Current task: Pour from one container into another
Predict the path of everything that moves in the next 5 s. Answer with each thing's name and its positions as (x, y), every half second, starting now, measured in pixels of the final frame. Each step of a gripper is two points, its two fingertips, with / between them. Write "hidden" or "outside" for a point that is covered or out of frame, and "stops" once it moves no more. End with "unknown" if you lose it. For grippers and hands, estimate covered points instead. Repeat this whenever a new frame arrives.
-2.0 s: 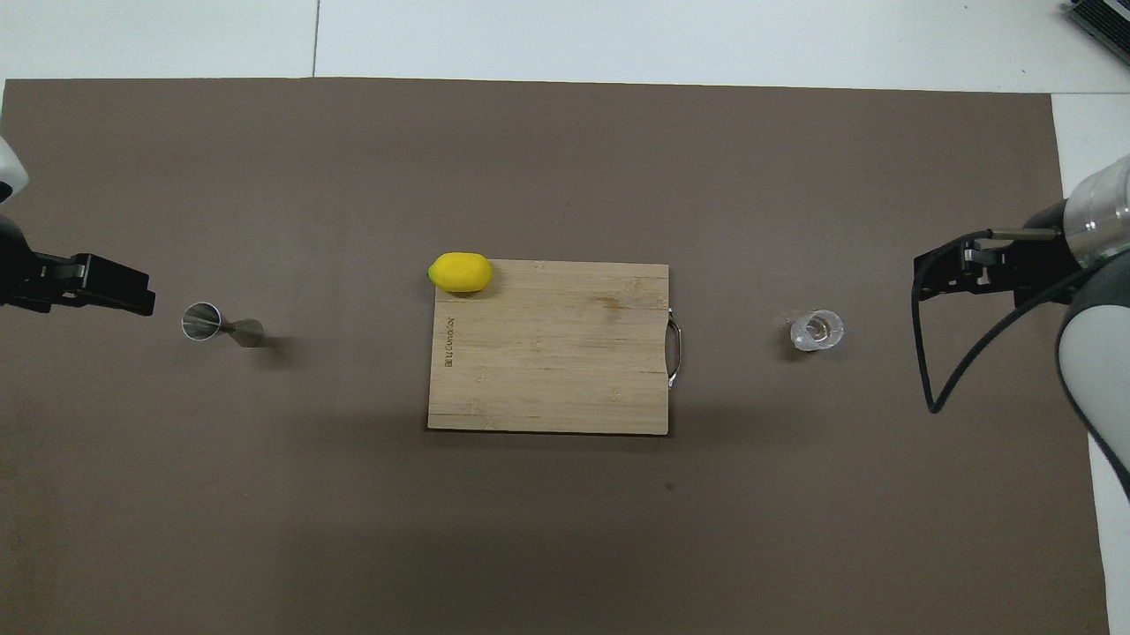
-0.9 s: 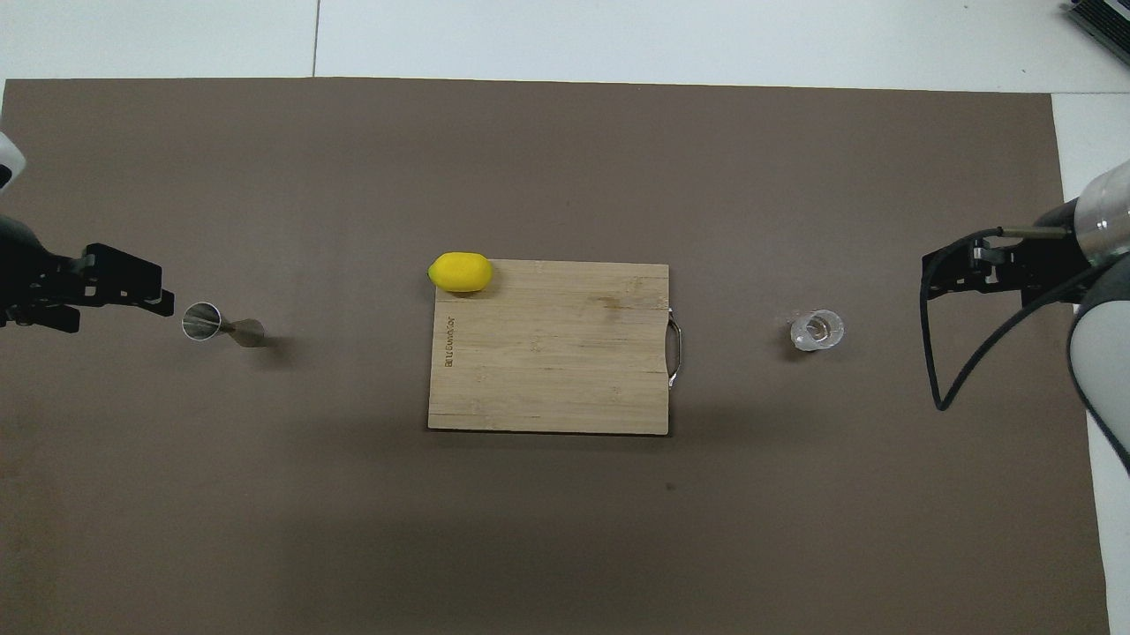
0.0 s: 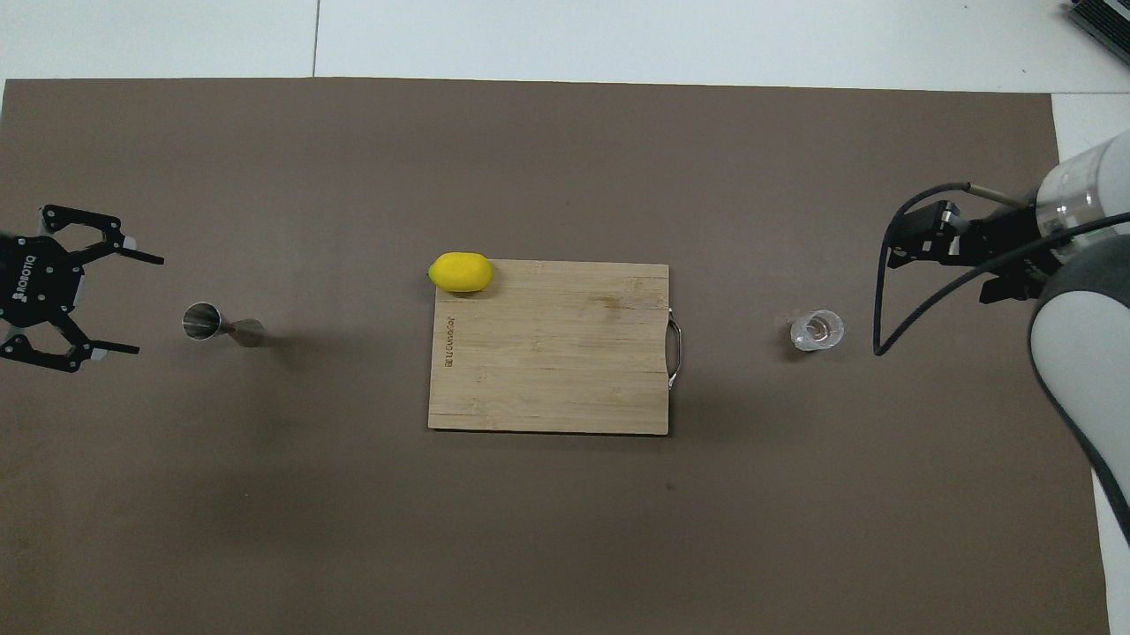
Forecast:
metal jigger: (221, 326) (221, 326) (221, 326) (221, 326) (221, 326) (221, 326) (221, 326) (221, 326) (221, 316) (223, 288) (312, 254)
small clear glass: (816, 332) (816, 332) (816, 332) (816, 332) (816, 332) (816, 332) (816, 332) (816, 332) (820, 329) (828, 321) (835, 311)
robot's left gripper: (153, 263)/(130, 345) (125, 270)/(130, 347) (147, 297)/(161, 362) (169, 300)/(189, 360) (185, 295)/(210, 354) (197, 294)/(222, 351) (191, 294)/(217, 347) (191, 291)/(216, 342) (201, 297)/(217, 328) (192, 276)/(206, 307) (297, 208)/(308, 245)
robot's right gripper: (981, 291)/(895, 258) (899, 304)/(853, 233) (868, 317)/(855, 248) (863, 336)/(853, 272) (849, 357)/(836, 298) (816, 364)/(806, 306) (812, 368)/(803, 309) (812, 368)/(802, 310) (809, 349)/(804, 317) (818, 341)/(814, 307) (818, 329)/(815, 293)

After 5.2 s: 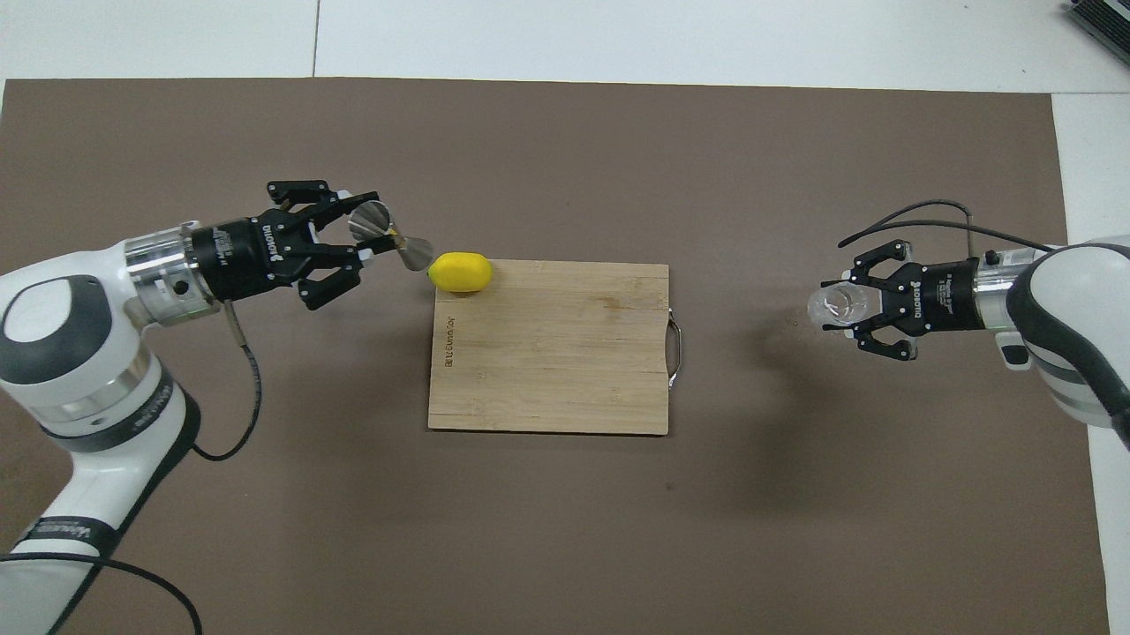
metal jigger: (388, 235) (546, 268) (598, 294) (610, 300) (608, 306) (603, 310) (606, 314) (606, 321) stops
small clear glass: (839, 305) (839, 299) (814, 290) (795, 289) (771, 291) (753, 293) (739, 289) (719, 290) (695, 289) (672, 288) (655, 293)
robot's left gripper: (385, 197)/(399, 234) (549, 238)/(568, 273) (601, 267)/(619, 301) (609, 270)/(627, 303) (609, 283)/(628, 313) (603, 282)/(621, 313) (606, 287)/(623, 319) (598, 284)/(623, 331) (599, 278)/(629, 341) (565, 247)/(589, 320) (461, 194)/(462, 273)
robot's right gripper: (825, 324)/(823, 288) (824, 319)/(822, 282) (803, 311)/(800, 272) (783, 313)/(780, 274) (768, 314)/(766, 275) (747, 318)/(744, 279) (733, 314)/(731, 275) (721, 313)/(719, 273) (703, 311)/(700, 271) (675, 302)/(674, 262) (666, 307)/(660, 269)

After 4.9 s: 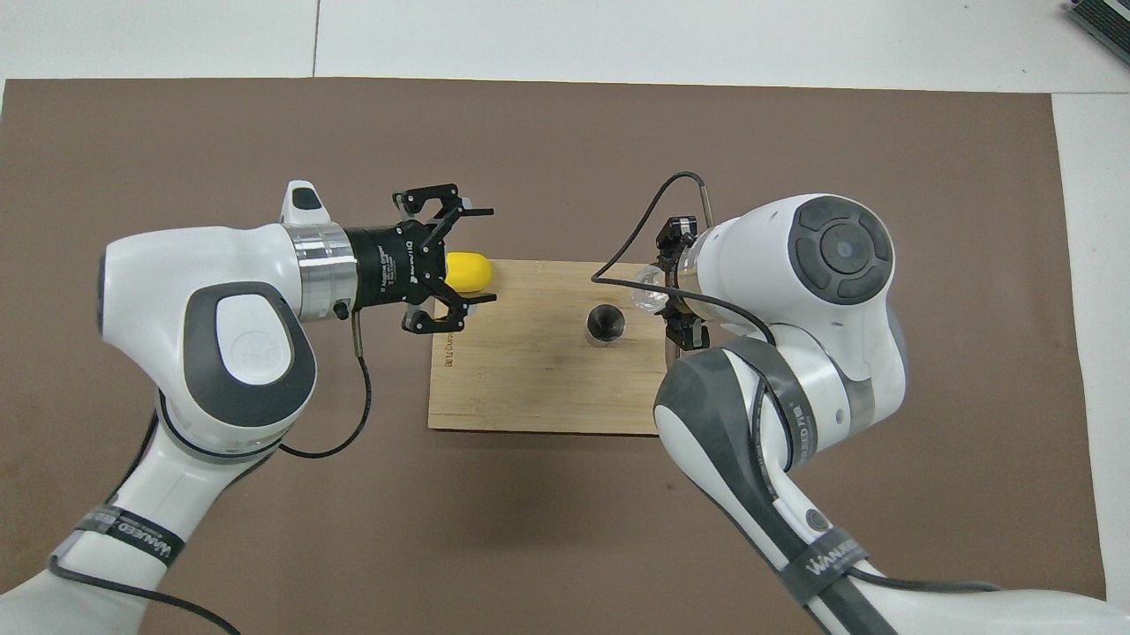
small clear glass: (657, 291) (646, 300) (637, 307) hidden hidden hidden hidden hidden (649, 304) (712, 302) (788, 320)
robot's left gripper: (479, 206)/(483, 285) (380, 154)/(352, 227) (236, 132)/(187, 193) (184, 235)/(101, 250) (150, 291)/(54, 292) (149, 297)/(51, 298) (132, 307)/(32, 308) (114, 330)/(11, 325) (97, 333)/outside (107, 330)/(0, 322) (120, 330)/(14, 321)
robot's right gripper: (662, 307)/(658, 269) (659, 316)/(650, 279) (655, 321)/(643, 284) (658, 319)/(644, 284) (656, 319)/(640, 285) (657, 320)/(640, 286) (658, 320)/(640, 286) (647, 326)/(634, 290) (652, 323)/(644, 286) (708, 318)/(702, 282) (788, 340)/(779, 306)

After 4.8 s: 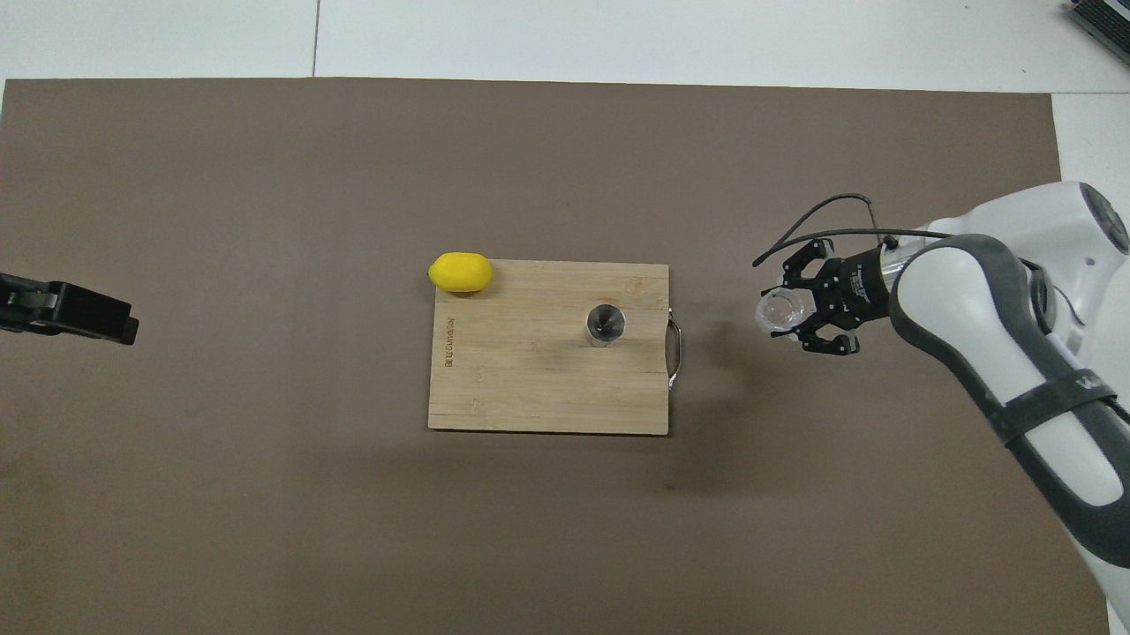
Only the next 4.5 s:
small clear glass: (780, 312) (806, 335) (814, 337) stops
robot's right gripper: (773, 331)/(765, 296) (804, 353)/(794, 321) (813, 357)/(802, 323) (838, 360)/(819, 300) (908, 358)/(871, 298) (876, 352)/(806, 320) (947, 300)/(859, 290) (1007, 310)/(911, 304) stops

